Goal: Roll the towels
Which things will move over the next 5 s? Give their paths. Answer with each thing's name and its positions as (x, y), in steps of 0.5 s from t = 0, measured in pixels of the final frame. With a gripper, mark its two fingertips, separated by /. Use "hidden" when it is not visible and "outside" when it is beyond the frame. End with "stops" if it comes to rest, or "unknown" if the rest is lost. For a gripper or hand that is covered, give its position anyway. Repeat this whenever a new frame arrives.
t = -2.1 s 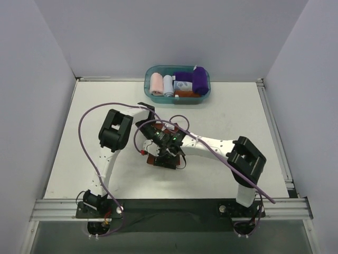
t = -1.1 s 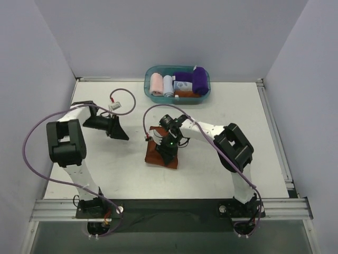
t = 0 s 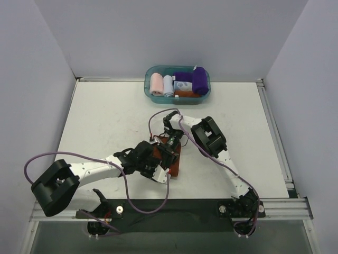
rust-brown towel: (165, 157) (162, 153) (159, 150) (159, 148) (159, 147) (159, 146) (159, 155) (161, 161) (163, 160) (164, 160) (160, 162)
robot's left gripper: (159, 165)/(157, 173) (157, 167)/(156, 168) (156, 158)/(156, 159) (155, 153)/(155, 153) (155, 153)/(155, 153) (155, 150)/(155, 150) (132, 126)/(133, 128) (136, 148)/(137, 156) (158, 156)/(154, 167) (160, 163)/(159, 165) (157, 162)/(157, 164)
robot's right gripper: (166, 171)/(167, 171) (170, 158)/(175, 158) (194, 130)/(199, 127) (178, 157)/(181, 145) (167, 161)/(166, 148) (166, 154)/(166, 151) (167, 169)/(168, 167) (166, 166)/(167, 167) (167, 165)/(168, 166) (168, 164)/(170, 165) (186, 140)/(190, 135)

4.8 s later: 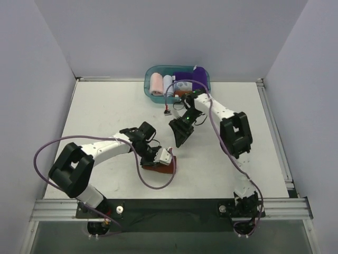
rust-brown towel: (160, 164) (160, 157) (160, 154) (160, 154) (160, 154) (160, 155) (162, 157) (164, 159) (165, 162) (166, 161) (166, 141)
robot's left gripper: (158, 165)/(157, 167) (157, 153)/(157, 153) (158, 152)/(158, 152) (158, 152)/(158, 152) (158, 152)/(158, 152) (153, 146)/(154, 147) (117, 122)/(120, 127) (148, 149)/(144, 165) (162, 154)/(156, 167) (162, 160)/(159, 164) (160, 148)/(160, 153)
robot's right gripper: (177, 147)/(181, 144) (195, 150)/(199, 144) (174, 164)/(176, 146) (165, 162)/(164, 147) (164, 156)/(164, 151) (164, 157)/(164, 152) (167, 161)/(168, 158) (166, 165)/(167, 164) (167, 166)/(168, 165) (168, 167)/(169, 166) (186, 126)/(193, 123)

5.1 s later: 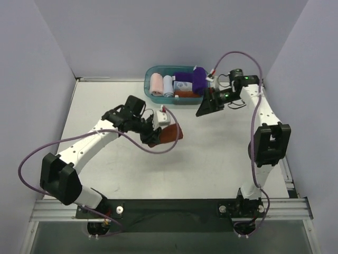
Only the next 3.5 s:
rust-brown towel: (165, 135) (168, 69) (168, 75) (165, 78) (163, 81) stops
robot's left gripper: (159, 137)/(160, 141) (165, 75)/(170, 77) (167, 82)/(171, 81) (164, 84)/(168, 83) (161, 87)/(166, 87) (157, 86)/(170, 85) (148, 63)/(164, 66) (126, 108)/(141, 114)
robot's right gripper: (195, 115)/(203, 114) (212, 115)/(220, 117) (211, 119)/(220, 121) (211, 121)/(220, 123) (211, 121)/(220, 124) (212, 121)/(220, 123) (214, 120)/(224, 121) (210, 138)/(224, 137)

